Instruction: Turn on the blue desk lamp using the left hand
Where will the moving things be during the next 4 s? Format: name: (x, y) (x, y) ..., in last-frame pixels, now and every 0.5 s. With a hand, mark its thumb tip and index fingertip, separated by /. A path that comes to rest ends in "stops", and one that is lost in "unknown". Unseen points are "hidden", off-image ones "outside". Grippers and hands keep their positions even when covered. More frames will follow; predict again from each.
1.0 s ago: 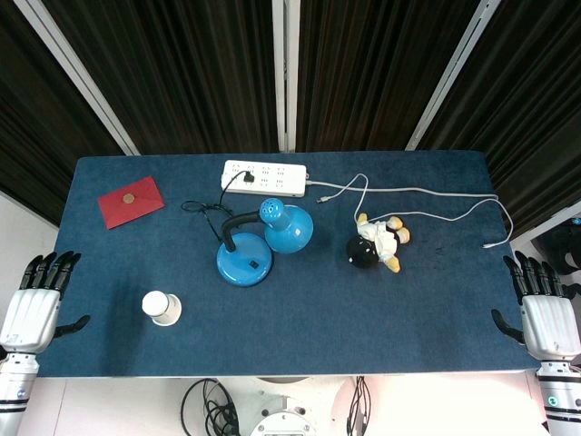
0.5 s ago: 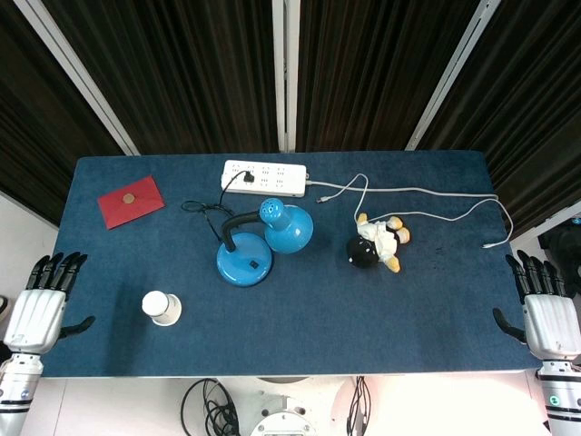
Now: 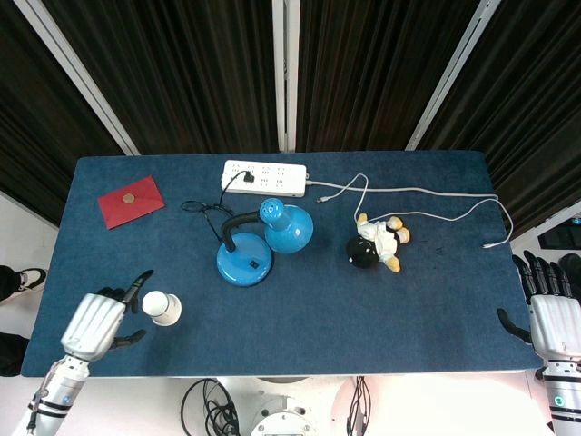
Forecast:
left robot hand: (144, 332)/(152, 271) (211, 331)/(232, 292) (234, 316)/(251, 278) (237, 305)/(256, 265) (236, 303)/(255, 264) (238, 303)/(255, 265) (239, 304)/(256, 266) (231, 300)/(245, 269) (169, 288)/(172, 273)
right robot hand: (500, 310)/(514, 256) (504, 310)/(519, 256) stops

